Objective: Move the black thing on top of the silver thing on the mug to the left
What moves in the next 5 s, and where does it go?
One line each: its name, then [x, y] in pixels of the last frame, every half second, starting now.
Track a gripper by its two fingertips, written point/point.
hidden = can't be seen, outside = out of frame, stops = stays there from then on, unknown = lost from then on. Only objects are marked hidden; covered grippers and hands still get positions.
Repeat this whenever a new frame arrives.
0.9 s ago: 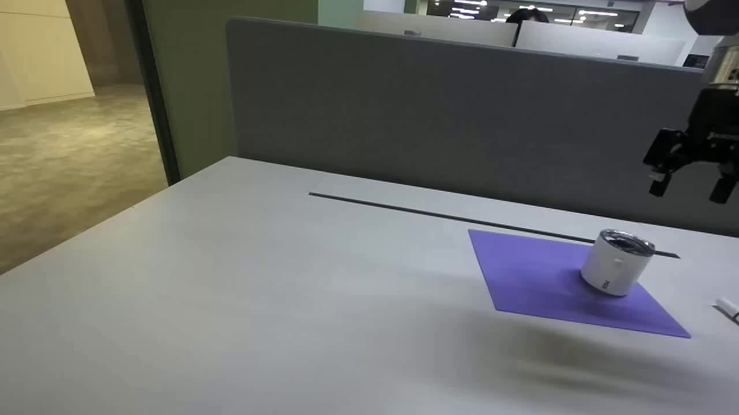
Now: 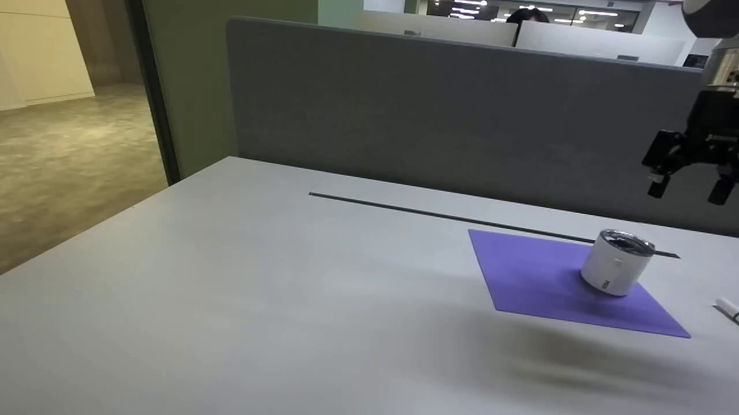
black robot gripper: [654, 196]/[716, 203] [644, 206]/[687, 212] [635, 216]/[658, 220] [626, 227]/[632, 229] [626, 237]/[633, 239] [625, 242]/[632, 245] [620, 243]/[627, 246] [624, 229]/[636, 232] [635, 195]/[661, 201] [639, 187]/[683, 196] [641, 182]/[696, 194]

